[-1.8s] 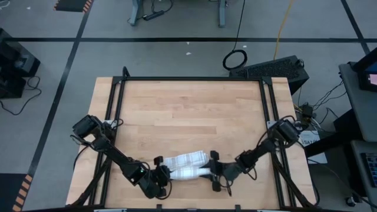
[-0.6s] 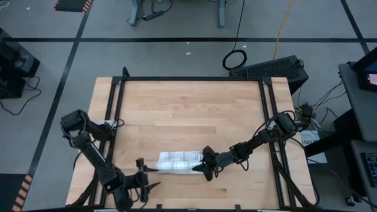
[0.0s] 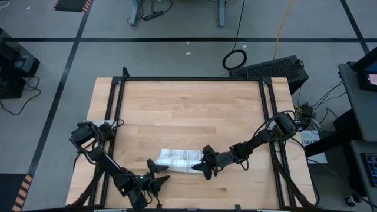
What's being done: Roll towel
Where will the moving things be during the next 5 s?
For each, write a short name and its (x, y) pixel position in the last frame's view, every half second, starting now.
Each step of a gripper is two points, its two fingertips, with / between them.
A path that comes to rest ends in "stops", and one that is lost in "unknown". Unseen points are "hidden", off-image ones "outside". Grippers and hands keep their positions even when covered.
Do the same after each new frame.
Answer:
robot's left gripper: (169, 168)/(170, 177) (173, 159)/(173, 168) (175, 161)/(174, 168) (175, 164)/(174, 169) (177, 162)/(176, 167) (177, 161)/(176, 165) (179, 154)/(177, 164) (183, 160)/(178, 171) (178, 158)/(178, 160) (177, 156)/(177, 156) (177, 156)/(177, 156)
robot's right gripper: (195, 169)/(196, 167) (195, 169)/(196, 167) (199, 173)/(200, 167) (209, 173)/(208, 160) (204, 175)/(204, 162) (200, 171)/(202, 159) (201, 171)/(203, 159) (201, 171)/(203, 159) (200, 172)/(202, 160) (202, 171)/(204, 159) (192, 166)/(194, 157)

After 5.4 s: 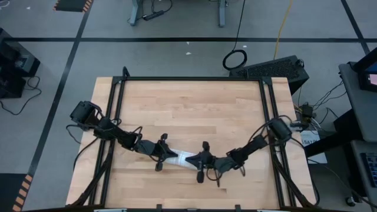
robot's left gripper: (177, 156)/(177, 156) (177, 157)/(177, 157) (178, 157)/(178, 157) (177, 145)/(177, 145) (171, 132)/(171, 132) (163, 130)/(163, 130) (161, 131)/(161, 131) (156, 128)/(156, 128) (151, 127)/(151, 127) (149, 126)/(149, 126) (148, 120)/(148, 120)
robot's right gripper: (186, 158)/(186, 157) (184, 159)/(184, 159) (184, 161)/(184, 161) (194, 149)/(194, 149) (223, 139)/(223, 139) (227, 142)/(227, 142) (229, 140)/(229, 140) (235, 135)/(235, 135) (237, 129)/(237, 129) stops

